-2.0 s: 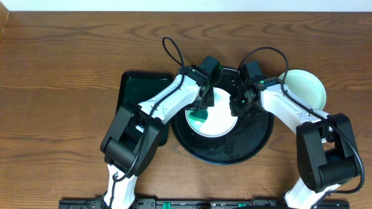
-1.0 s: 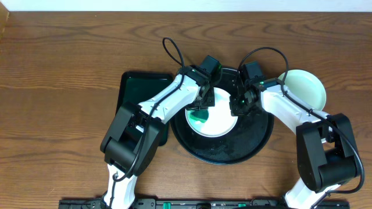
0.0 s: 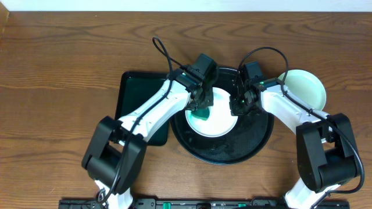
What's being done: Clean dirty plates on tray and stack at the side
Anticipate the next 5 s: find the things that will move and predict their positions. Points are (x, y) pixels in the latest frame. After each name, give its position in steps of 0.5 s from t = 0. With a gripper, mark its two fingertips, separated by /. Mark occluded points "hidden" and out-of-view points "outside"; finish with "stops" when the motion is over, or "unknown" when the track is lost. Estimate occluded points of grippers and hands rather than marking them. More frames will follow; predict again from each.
green sponge: (201, 109) (204, 110) (207, 111) (210, 112) (206, 112) (203, 111) (201, 111) (208, 111) (201, 103) (204, 107) (206, 108)
robot's left gripper: (201, 102)/(202, 102) (196, 108)/(198, 107) (200, 109)/(201, 109) (212, 108)/(213, 108) (204, 99)/(206, 100) (201, 103)/(202, 103) (201, 109)/(202, 109) (210, 111)/(211, 111) (201, 99)/(202, 100) (199, 102)/(200, 102) (210, 111)/(211, 112)

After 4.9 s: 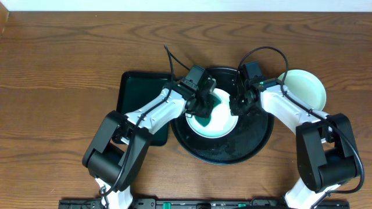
green sponge: (206, 110) (207, 101) (201, 99) (198, 103) (198, 107) (197, 111) (196, 112) stops
robot's left gripper: (207, 110)/(208, 110) (207, 100)/(208, 100) (201, 96)/(202, 97) (195, 110)/(196, 111) (205, 112)/(206, 113) (196, 107)/(198, 107) (200, 115)/(202, 114) (206, 109)/(207, 109) (191, 108)/(192, 107) stops

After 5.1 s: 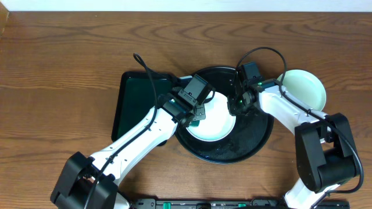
green sponge: (195, 114) (195, 114) (194, 114) (195, 112) (189, 109) (195, 111) (199, 114) (200, 114) (201, 116) (202, 112) (177, 105)
robot's left gripper: (190, 108)/(191, 108) (190, 108)/(191, 108) (190, 109)/(191, 108) (192, 107)/(193, 107) (187, 104)/(188, 103) (194, 106)/(195, 106) (198, 110)/(199, 110) (202, 107)/(204, 107) (198, 113)/(199, 113) (207, 115)/(208, 115) (171, 101)/(172, 100)

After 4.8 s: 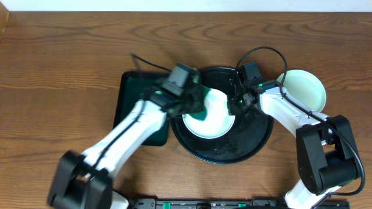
green sponge: (199, 103) (145, 108) (141, 114) (140, 118) stops
robot's left gripper: (197, 101)/(198, 101) (145, 105)/(146, 105) (138, 112)/(140, 112) (139, 117)/(140, 117) (131, 118)/(147, 117) (111, 88)/(132, 83) (88, 93)/(109, 83) stops

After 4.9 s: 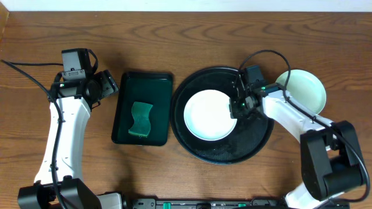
white plate: (210, 115) (212, 97) (214, 78) (176, 75) (152, 79) (152, 76) (152, 65) (145, 57) (141, 54) (145, 56) (150, 62)
robot's right gripper: (235, 112)/(235, 112) (242, 100)/(242, 100) (244, 77)/(244, 77) (202, 72)/(202, 72) (178, 76)/(178, 76) (180, 73)/(180, 73) (178, 58)/(178, 58) (164, 42)/(164, 42) (152, 43)/(152, 43) (154, 45)/(154, 45) (170, 54)/(170, 54)

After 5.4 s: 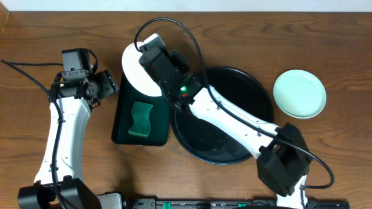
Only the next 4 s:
white plate: (146, 69) (145, 65) (148, 72) (150, 73) (151, 75) (155, 73) (162, 82) (159, 92) (150, 97)
robot's right gripper: (167, 56)/(167, 56) (160, 55)/(160, 55) (159, 60)/(159, 60) (163, 63)/(163, 63) (168, 66)/(168, 66) (176, 62)/(176, 62) (188, 77)/(188, 77) (188, 90)/(188, 90) (177, 93)/(177, 93)

